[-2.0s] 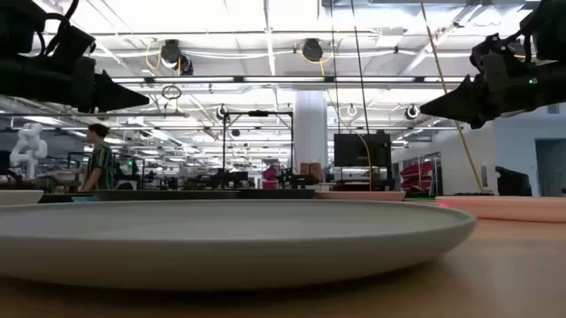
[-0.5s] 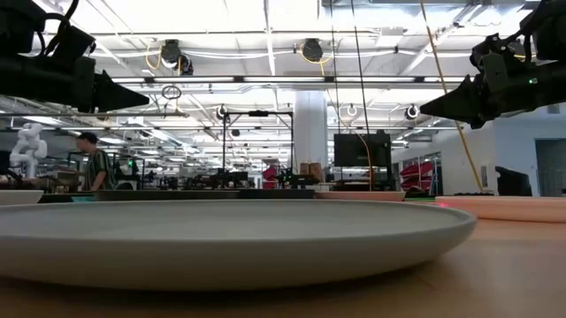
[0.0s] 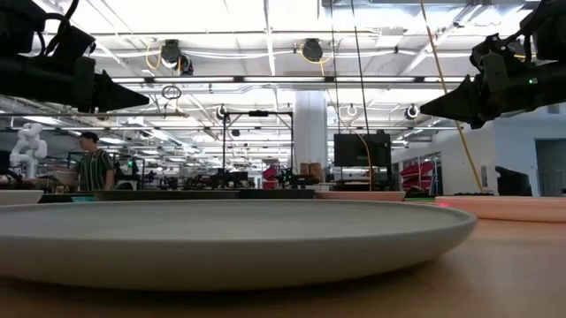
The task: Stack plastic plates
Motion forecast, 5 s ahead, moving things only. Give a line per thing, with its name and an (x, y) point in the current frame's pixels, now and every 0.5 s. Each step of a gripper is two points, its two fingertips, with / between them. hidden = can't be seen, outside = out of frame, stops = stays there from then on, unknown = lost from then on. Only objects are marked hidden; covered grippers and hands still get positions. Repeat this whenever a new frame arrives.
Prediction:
dusty pink plate: (359, 198) (359, 198) (359, 198) (359, 198) (359, 198) (359, 198) (359, 198) (359, 198) (360, 198) (361, 198) (374, 198)
robot's left gripper: (149, 101)/(149, 101) (149, 101)/(149, 101) (149, 67)/(149, 67) (142, 48)/(142, 48) (138, 22)/(138, 22) (138, 22)/(138, 22) (138, 25)/(138, 25) stops
robot's right gripper: (423, 118)/(423, 118) (423, 118)/(423, 118) (423, 119)/(423, 119) (417, 76)/(417, 76) (380, 67)/(380, 67) (323, 81)/(323, 82) (289, 131)/(289, 131) (282, 165)/(287, 164) (280, 193)/(283, 189) stops

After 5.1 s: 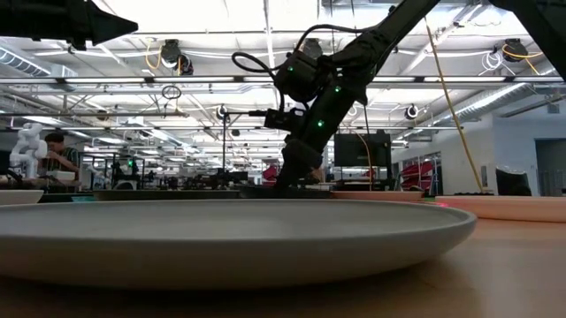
dark teal plate: (283, 194) (278, 181) (280, 157) (282, 133) (283, 130) (282, 160) (281, 190) (268, 203) (255, 205) stops
robot's left gripper: (139, 27)/(139, 27) (139, 27)/(139, 27) (139, 27)/(139, 27) (137, 18)/(137, 18) (139, 26)/(139, 26) (142, 56)/(142, 56) (155, 65)/(155, 65) (158, 65)/(158, 64) (172, 116)/(172, 116) (184, 134)/(184, 134) (196, 163)/(195, 163)
robot's right gripper: (278, 189)/(278, 189) (272, 165)/(272, 165) (265, 36)/(265, 36) outside (312, 69)/(310, 72) (330, 100)/(321, 112) (329, 168)/(329, 165) (311, 169)/(311, 168) (342, 132)/(342, 132) (337, 60)/(337, 60) (346, 81)/(346, 81)

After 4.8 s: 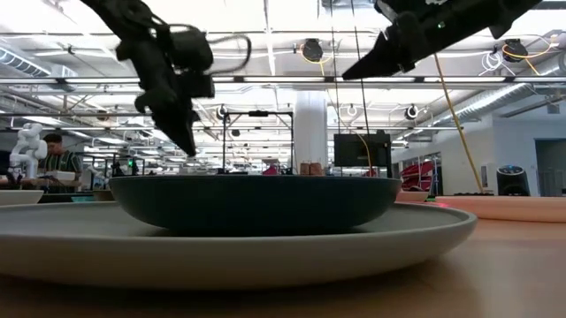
dark grey-green plate: (166, 198) (166, 198) (166, 198) (170, 178) (172, 188) (191, 146) (207, 69) (220, 44) (239, 103) (252, 153) (259, 176)
robot's left gripper: (194, 155)/(194, 155) (197, 167)/(193, 167) (193, 188)/(189, 188) (187, 204)/(183, 205) (188, 195)/(188, 195) (193, 135)/(193, 135) (209, 86)/(209, 86) (215, 91)/(215, 90) (224, 117)/(225, 115) (225, 118)/(226, 115) (226, 121)/(229, 112)

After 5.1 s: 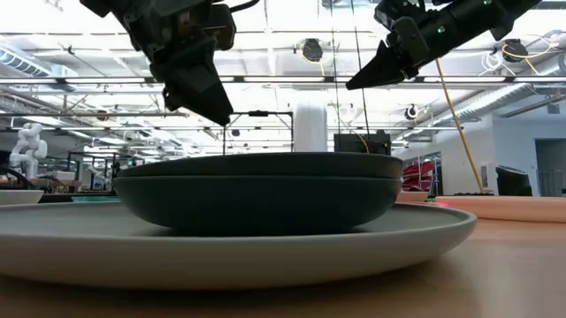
dusty pink plate: (381, 198) (381, 198) (381, 198) (381, 198) (381, 198) (381, 198) (376, 190) (336, 143) (311, 117) (291, 99) (272, 101)
robot's left gripper: (228, 122)/(230, 113) (232, 79)/(229, 75) (222, 23)/(220, 19) (190, 20)/(188, 14) (185, 30)/(183, 24) (186, 26)/(184, 20) stops
robot's right gripper: (347, 84)/(347, 84) (347, 94)/(347, 94) (326, 108)/(326, 108) (357, 140)/(357, 140) (347, 179)/(357, 178) (347, 198)/(356, 196) (348, 192)/(348, 192) (317, 128)/(318, 128) (299, 37)/(299, 37) (331, 26)/(330, 27) (348, 18)/(334, 32)

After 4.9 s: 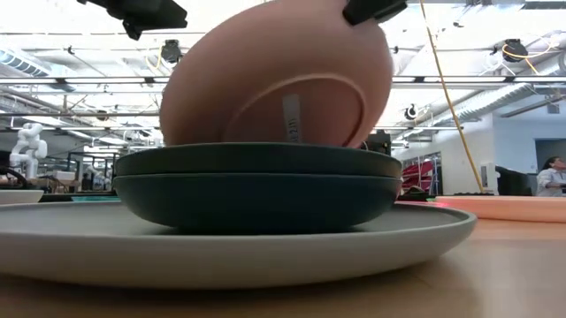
dusty pink plate: (276, 85) (258, 166) stops
small white plate: (7, 201) (7, 201) (7, 201) (7, 201) (7, 201) (11, 194) (19, 177) (33, 133) (79, 13) (180, 40) (239, 77)
robot's left gripper: (187, 23)/(186, 15) (180, 41)/(180, 31) (144, 111)/(145, 103) (52, 188)/(31, 188) (49, 195)/(25, 196) (45, 208)/(19, 211) (20, 208)/(17, 208) (80, 123)/(79, 123) (148, 5)/(148, 4) (198, 13)/(198, 12) (223, 72)/(223, 71)
robot's right gripper: (346, 19)/(335, 30) (386, 54)/(362, 68) (396, 87)/(376, 94) (389, 87)/(371, 94) (385, 84)/(368, 91) (384, 81)/(366, 89) (383, 80)/(366, 89) (386, 81)/(368, 87) (401, 85)/(383, 86) (405, 5)/(386, 11) outside

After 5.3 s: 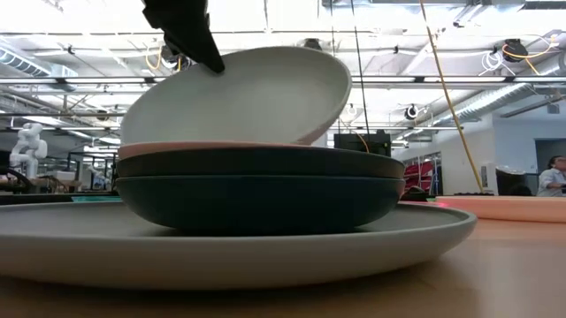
large light grey plate: (221, 243) (221, 243) (221, 243) (221, 242) (193, 235) (140, 220) (153, 211) stops
dark teal plate: (259, 205) (259, 205) (259, 205) (259, 204) (228, 201) (173, 196) (194, 193) stops
dark grey-green plate: (260, 177) (260, 177) (260, 177) (260, 176) (228, 176) (173, 178) (195, 182) stops
dusty pink plate: (258, 166) (258, 162) (258, 161) (258, 161) (227, 162) (175, 168) (196, 172) stops
small white plate: (236, 108) (256, 145) (257, 142) (258, 140) (230, 142) (182, 149) (198, 163) (198, 169) stops
robot's left gripper: (221, 72)/(221, 70) (217, 78)/(212, 69) (125, 154)/(108, 153) (141, 187)/(136, 187) (154, 217)/(150, 218) (172, 210)/(171, 211) (181, 168)/(181, 169) (199, 79)/(199, 78) (197, 70)/(196, 69) stops
robot's right gripper: outside outside outside outside outside outside outside/(365, 7) (477, 149)/(480, 149) (529, 198)/(530, 193) (517, 189)/(519, 184) (497, 194)/(502, 192)

